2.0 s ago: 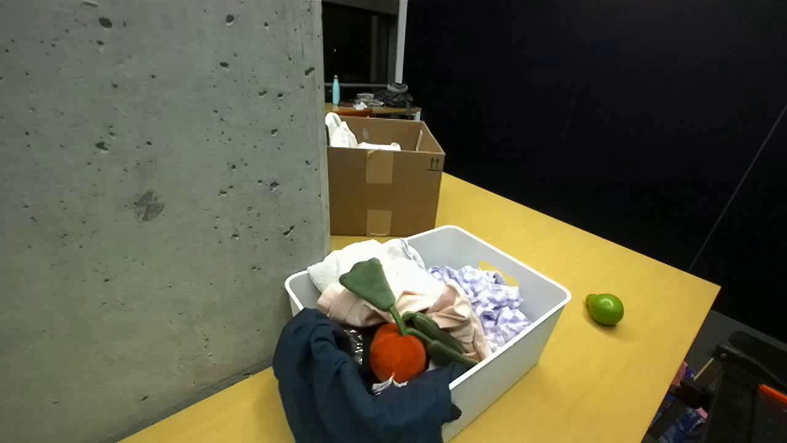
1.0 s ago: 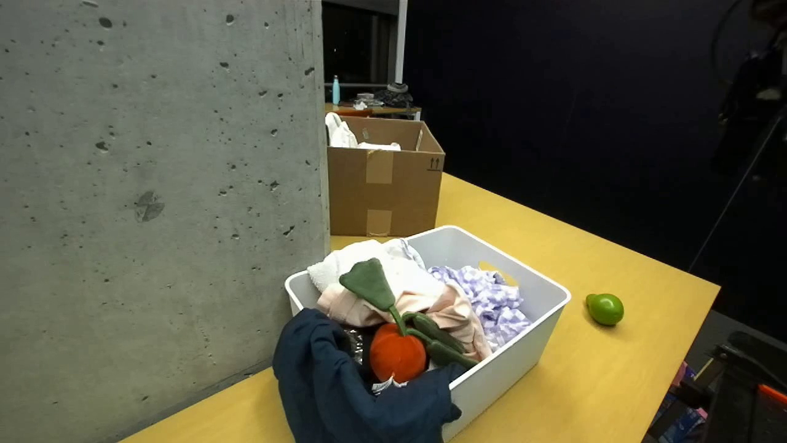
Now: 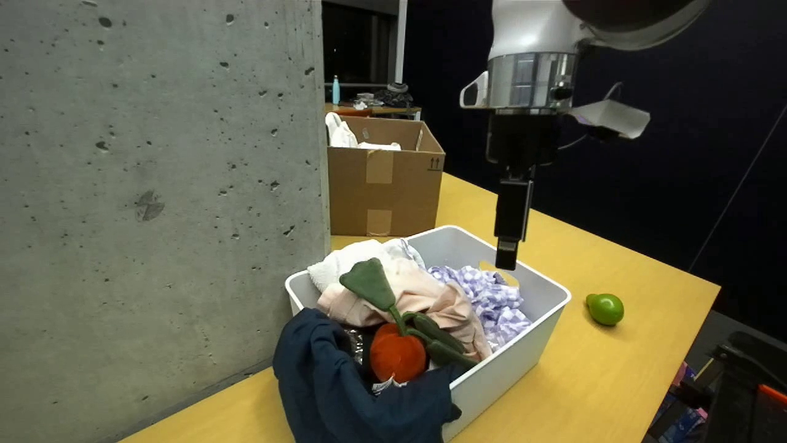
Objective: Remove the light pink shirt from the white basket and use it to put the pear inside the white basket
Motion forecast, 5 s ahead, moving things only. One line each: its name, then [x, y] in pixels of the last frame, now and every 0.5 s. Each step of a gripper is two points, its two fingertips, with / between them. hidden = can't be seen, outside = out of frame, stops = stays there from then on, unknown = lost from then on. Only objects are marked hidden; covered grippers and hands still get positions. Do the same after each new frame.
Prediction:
light pink shirt: [412, 305] [412, 305] [412, 305] [430, 297] [451, 288] [472, 279] [512, 265] [548, 260] [576, 258] [618, 276] [632, 296]
gripper: [512, 240]/[506, 266] [466, 272]/[456, 303] [445, 286]/[438, 306] [441, 294]/[440, 296] [455, 264]/[454, 264] [523, 198]/[523, 198] [602, 167]/[602, 167] [638, 179]/[637, 180] [670, 184]/[669, 185] [702, 194]/[702, 194] [687, 216]/[686, 216]

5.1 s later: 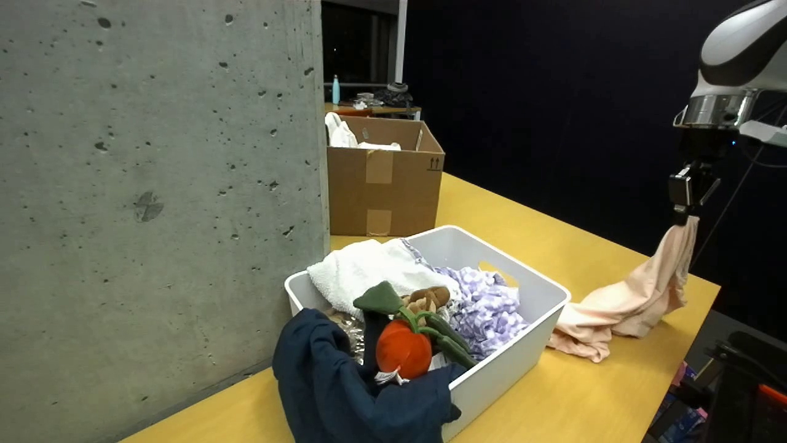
light pink shirt: [633, 302] [621, 304] [611, 306] [602, 309] [593, 312] [592, 313] [592, 313] [592, 313] [592, 313] [589, 312] [584, 311]
gripper: [682, 223]/[681, 223] [658, 227]/[658, 228] [599, 233]/[598, 233] [564, 235]/[560, 235] [602, 227]/[583, 229] [657, 251]/[629, 255] [685, 280]/[652, 285] [676, 287]/[639, 292] [658, 286]/[621, 292] [628, 289]/[595, 296] [610, 292]/[579, 302]

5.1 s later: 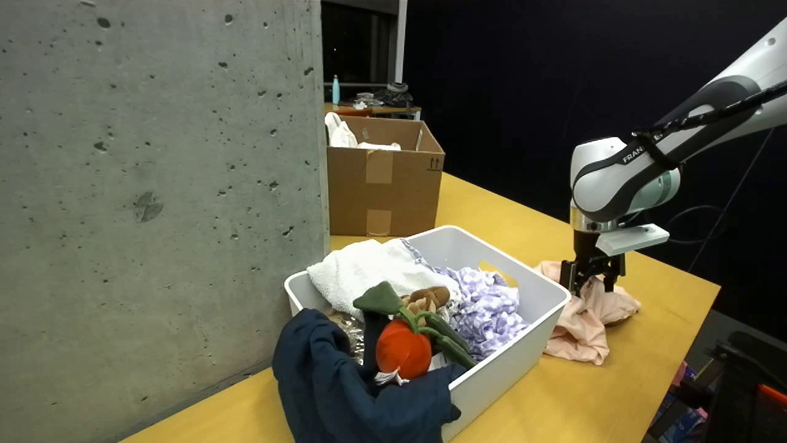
green pear: hidden [612, 315] [619, 321] [632, 325] [636, 324] [636, 324] [636, 324] [636, 324] [636, 324] [635, 323] [625, 312]
gripper: [609, 293]/[578, 303] [604, 295]/[575, 307] [599, 301]/[584, 307] [597, 301]/[592, 303] [619, 277]/[596, 285] [640, 264]/[606, 274] [664, 301]/[628, 314] [714, 313]/[674, 325] [716, 329]/[676, 341] [709, 334]/[670, 345] [684, 320]/[647, 331]

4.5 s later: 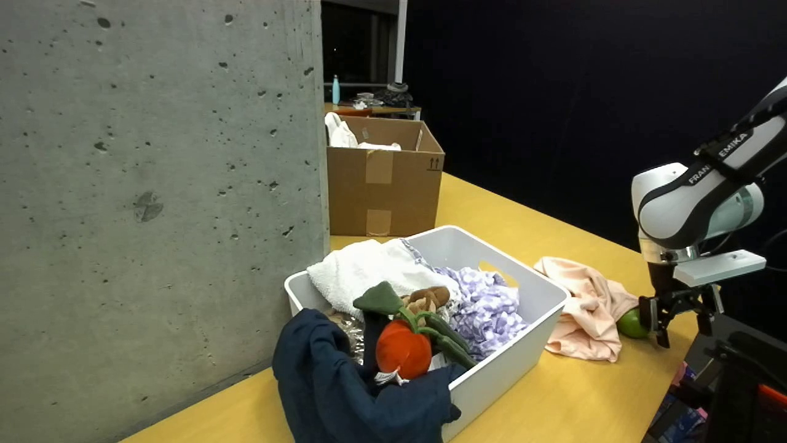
light pink shirt: [585, 310] [580, 308] [575, 306] [566, 301] [546, 291] [537, 285] stops
green pear: [635, 322] [625, 312] [615, 302] [607, 295] [595, 293] [576, 293] [574, 292] [574, 292] [568, 292] stops
gripper: [708, 333]/[669, 345] [683, 319]/[646, 330] [665, 307]/[630, 317] [642, 298]/[609, 308] [596, 285]/[566, 296] [579, 279]/[550, 289] [597, 268]/[566, 278] [594, 241]/[563, 249] [563, 257]/[533, 265] [572, 264]/[542, 271] [567, 269]/[552, 272]

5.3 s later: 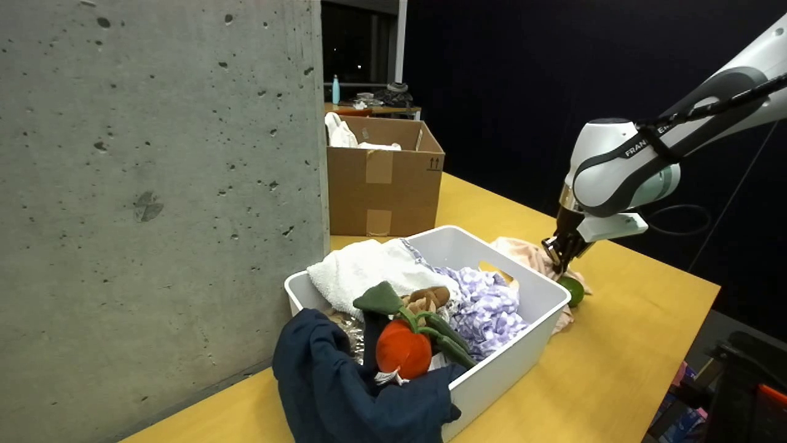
light pink shirt: [539, 283] [541, 282] [545, 282] [549, 281] [568, 275] [575, 273] [584, 269] [604, 283] [603, 303] stops
green pear: [567, 292] [572, 292] [587, 295] [593, 295] hidden hidden hidden hidden hidden hidden hidden
gripper: [563, 269]/[557, 270] [573, 262]/[571, 262] [575, 252]/[574, 253] [585, 242]/[583, 242] [613, 221]/[611, 222] [614, 216]/[612, 216] [633, 208]/[631, 209] [677, 205]/[670, 206] [688, 223]/[657, 229] [666, 254]/[625, 260] [641, 268]/[604, 274]

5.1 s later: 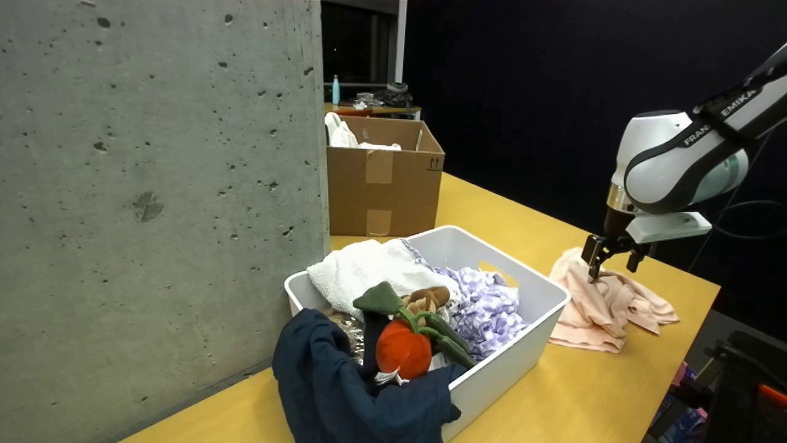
light pink shirt: [603, 303] [602, 303] [601, 303] [593, 289] [584, 239] [517, 212] [462, 209] [441, 220] [437, 265] [434, 278] [434, 278]
gripper: [631, 269]/[596, 275] [625, 286]/[591, 293] [620, 290]/[593, 295] [615, 269]/[588, 274] [607, 204]/[580, 211] [540, 171]/[514, 180] [474, 172]/[449, 183] [452, 173]/[435, 180] [462, 245]/[452, 256] [453, 270]/[444, 282] [467, 210]/[455, 219]

